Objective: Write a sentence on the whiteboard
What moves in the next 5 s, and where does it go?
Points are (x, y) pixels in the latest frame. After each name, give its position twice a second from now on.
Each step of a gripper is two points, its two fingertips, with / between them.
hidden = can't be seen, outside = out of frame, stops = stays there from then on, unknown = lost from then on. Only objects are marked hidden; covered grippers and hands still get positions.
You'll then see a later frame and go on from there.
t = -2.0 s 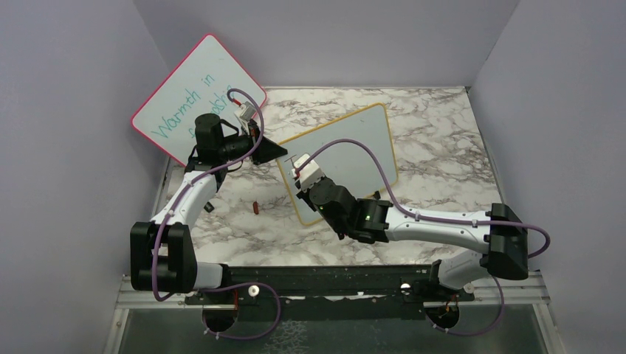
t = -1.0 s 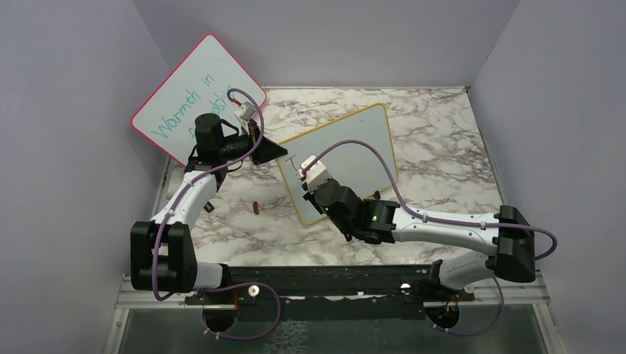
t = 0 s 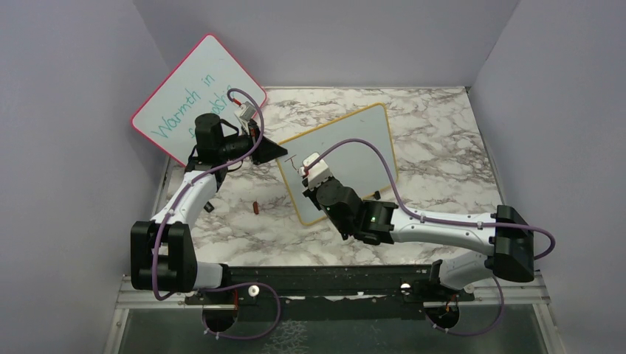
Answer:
red marker pen: (307, 177) (306, 178) (306, 180) (308, 180) (310, 177) (310, 173) (307, 172) (307, 173) (308, 173) (313, 171) (319, 170)
robot's right gripper: (311, 179)/(314, 177) (311, 180)/(314, 177) (312, 183)/(315, 180) (315, 182)/(318, 180) (317, 179)/(320, 177) (317, 174)/(320, 172) (314, 172)/(316, 170) (311, 174)/(314, 172) (311, 177)/(314, 175) (313, 179)/(316, 177) (323, 172)/(326, 169)

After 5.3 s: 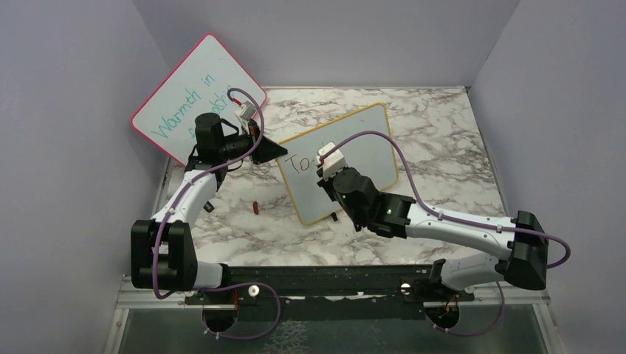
robot's right gripper: (325, 171)/(328, 169) (325, 171)/(328, 169) (324, 170)/(327, 168) (322, 169)/(325, 166) (321, 171)/(323, 169) (323, 176)/(326, 173) (324, 176)/(326, 174) (326, 175)/(329, 173) (325, 171)/(328, 169) (324, 160)/(327, 158) (321, 158)/(324, 156)

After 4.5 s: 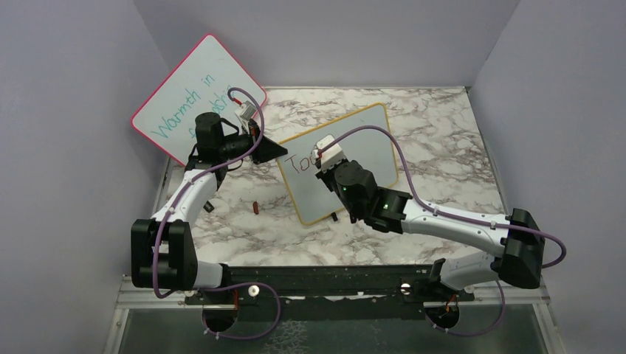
robot's right gripper: (324, 160)/(327, 158) (321, 158)/(324, 156) (321, 160)/(324, 158) (325, 167)/(328, 164) (328, 172)/(330, 170) (330, 174)/(333, 171) (332, 169)/(335, 167) (333, 165)/(336, 163) (333, 164)/(336, 162) (330, 164)/(333, 162) (329, 167)/(332, 165)

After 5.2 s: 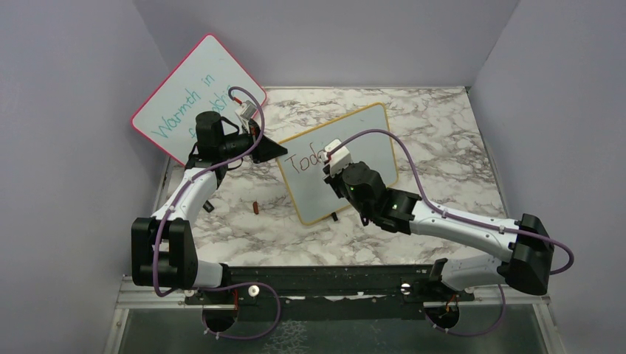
robot's right gripper: (330, 170)/(333, 167) (334, 172)/(336, 170) (335, 167)/(338, 165) (334, 163)/(337, 161) (335, 164)/(338, 162) (336, 168)/(339, 166) (339, 171)/(342, 169) (340, 167)/(343, 165) stops

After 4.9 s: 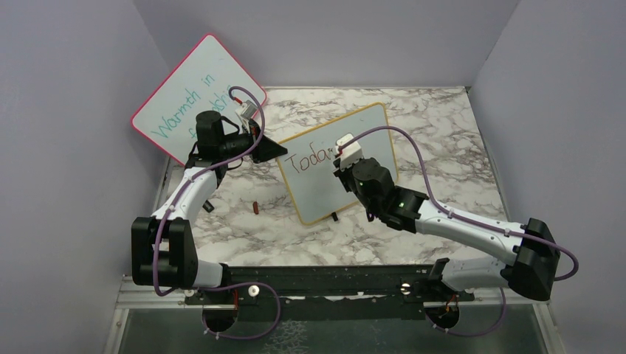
red marker pen: (338, 160) (339, 160) (340, 160) (341, 160) (341, 159) (341, 157) (340, 157) (341, 161) (342, 164) (343, 164) (351, 157)

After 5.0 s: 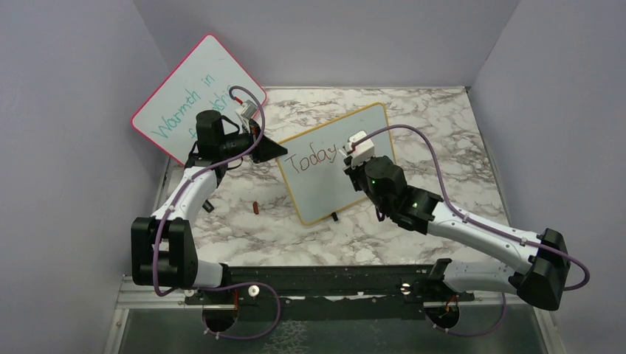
red marker pen: (351, 157) (350, 151) (350, 149) (351, 148) (353, 147) (355, 146) (356, 147) (358, 148) (358, 150) (359, 153) (364, 148)
robot's right gripper: (349, 162)/(352, 160) (348, 152)/(351, 150) (348, 150)/(351, 148) (349, 149)/(352, 147) (352, 149)/(355, 147) (356, 149)/(359, 147) (356, 150)/(359, 149) (358, 153)/(361, 151) (358, 155)/(362, 153) (361, 162)/(364, 160) (363, 154)/(366, 152)

